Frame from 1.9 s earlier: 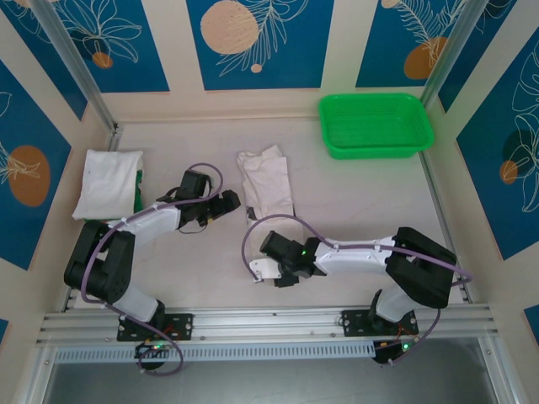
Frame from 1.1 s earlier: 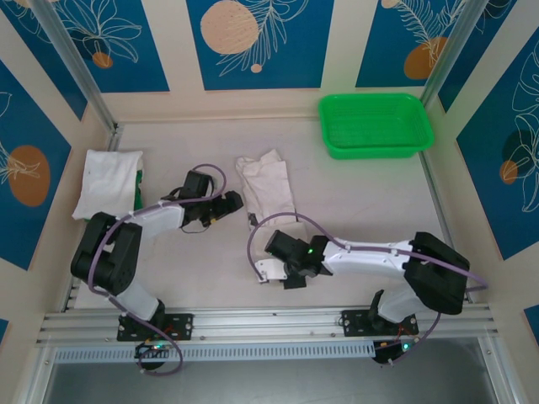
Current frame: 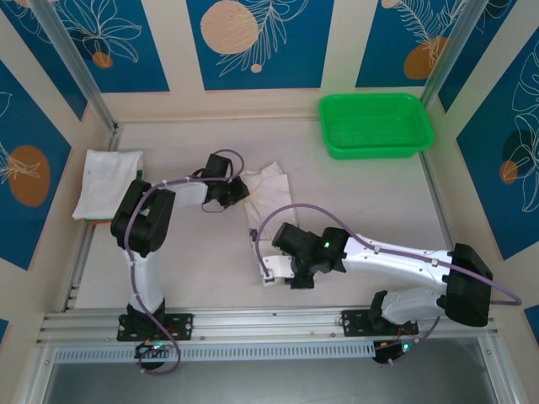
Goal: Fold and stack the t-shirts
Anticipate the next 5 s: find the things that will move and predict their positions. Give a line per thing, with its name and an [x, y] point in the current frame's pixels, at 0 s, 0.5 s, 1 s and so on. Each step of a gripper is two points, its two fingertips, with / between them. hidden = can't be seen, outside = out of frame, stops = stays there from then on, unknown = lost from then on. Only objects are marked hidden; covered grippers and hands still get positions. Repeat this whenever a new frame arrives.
white t-shirt with dark print: [272, 221] [275, 222] [278, 217] [276, 211] [275, 206] [277, 203] [277, 202] [277, 201] stops
robot's left gripper: [247, 196]/[248, 195] [256, 202]/[256, 202] [256, 202]/[256, 202] [256, 202]/[256, 202] [256, 201]/[256, 201] [256, 201]/[256, 201] [255, 202]/[256, 201] [231, 212]/[242, 206] [240, 178]/[256, 173] [236, 186]/[251, 182] [231, 187]/[254, 180]
robot's right gripper: [287, 277]/[286, 276] [279, 255]/[279, 254] [278, 210]/[278, 209] [272, 192]/[272, 191] [272, 183]/[272, 182] [272, 179]/[272, 179] [269, 180]/[270, 166] [281, 153]/[296, 139] [286, 176]/[303, 171] [287, 174]/[307, 172] [294, 185]/[313, 186]

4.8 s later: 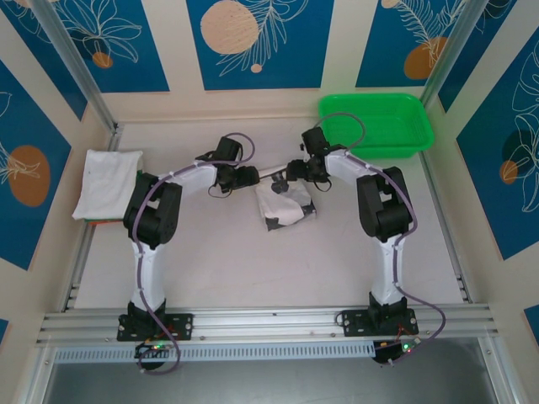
white t-shirt with dark print: [284, 197] [274, 199] [265, 201] [265, 201] [264, 200] [262, 198] [250, 198] [218, 195] [166, 180] [123, 160] [117, 160]
robot's left gripper: [236, 186]/[254, 180] [223, 192]/[247, 184] [232, 208]/[252, 198] [246, 207]/[258, 200] [250, 206]/[261, 198] [260, 200]/[261, 199] [246, 199]/[248, 198] [215, 190]/[216, 191] [164, 179]/[166, 179] [118, 160]/[121, 160] [113, 158]/[115, 159]
robot's right gripper: [292, 176]/[312, 177] [288, 200]/[301, 202] [272, 201]/[290, 204] [272, 196]/[283, 198] [269, 195]/[279, 198] [267, 195]/[277, 198] [267, 192]/[287, 195] [248, 207]/[266, 198] [216, 213]/[229, 196] [209, 218]/[222, 199] [210, 220]/[224, 202]

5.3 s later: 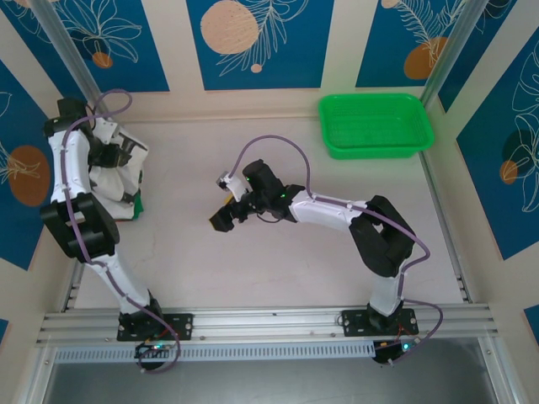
white t-shirt with dark print: [116, 164] [115, 168] [114, 172] [113, 175] [111, 175] [109, 175] stops
robot's left gripper: [111, 163]/[113, 163] [107, 171]/[112, 172] [82, 171]/[114, 174] [91, 153]/[122, 147] [97, 177]/[122, 163] [100, 179]/[123, 164] [95, 171]/[119, 155] [99, 171]/[121, 155] [98, 168]/[123, 153] [155, 186]/[184, 186] [159, 201]/[187, 203]
robot's right gripper: [210, 221]/[225, 204] [212, 221]/[226, 204] [213, 219]/[228, 202] [213, 219]/[228, 202] [218, 224]/[233, 208] [219, 222]/[235, 206] [223, 211]/[239, 195] [226, 210]/[243, 196] [230, 206]/[248, 191] [296, 185]/[321, 180] [349, 187]/[377, 190]

